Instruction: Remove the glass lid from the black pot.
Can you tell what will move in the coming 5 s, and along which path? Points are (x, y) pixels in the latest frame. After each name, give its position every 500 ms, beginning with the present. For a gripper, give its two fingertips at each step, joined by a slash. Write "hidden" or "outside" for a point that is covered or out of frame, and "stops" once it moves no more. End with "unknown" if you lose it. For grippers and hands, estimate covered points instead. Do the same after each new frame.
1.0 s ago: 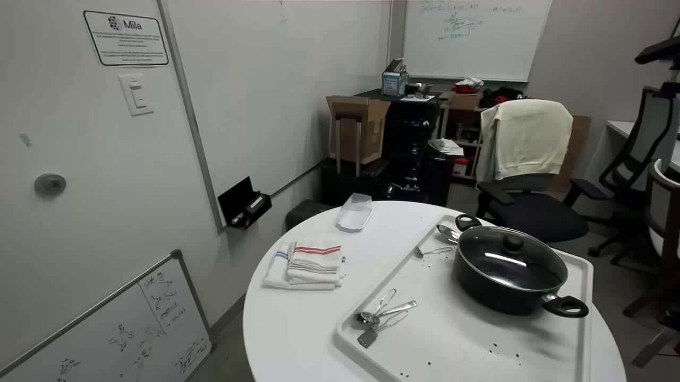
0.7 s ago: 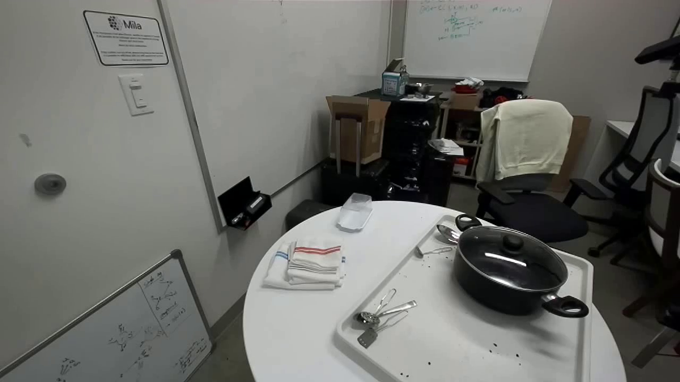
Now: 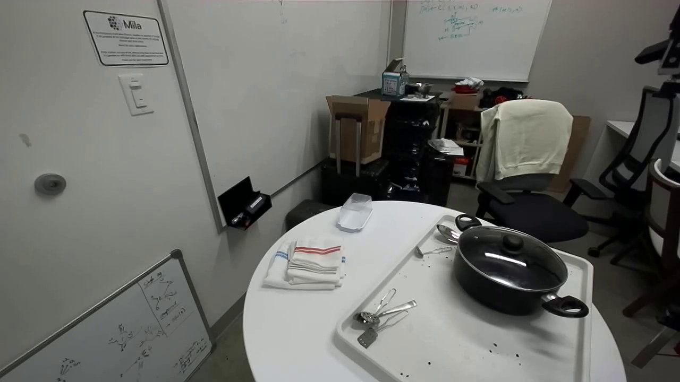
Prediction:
gripper: (679, 79)/(664, 76) (617, 124)/(597, 130) (572, 157)/(550, 164) (556, 187)/(532, 194) (544, 207)/(519, 214) (531, 223)/(506, 232) (522, 233)/(498, 243) (521, 235)/(497, 246) (520, 237)/(498, 247) (515, 240)/(502, 246) (516, 239)/(504, 245)

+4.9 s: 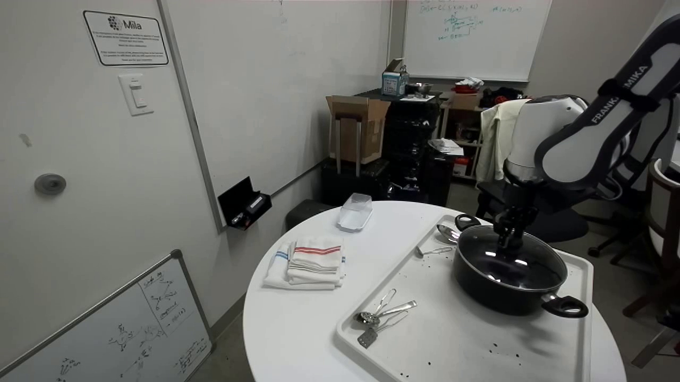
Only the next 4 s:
glass lid with black knob: (512, 257) (518, 250) (518, 257) (512, 283) (498, 312) (481, 332) (469, 342) (473, 352) (473, 352)
gripper: (515, 240)/(502, 245) (521, 232)/(508, 237) (520, 234)/(508, 241) (509, 256)/(500, 269) (494, 282)/(488, 299) (476, 303)/(470, 320) (468, 316)/(461, 333) (471, 325)/(465, 342) (472, 324)/(464, 341)

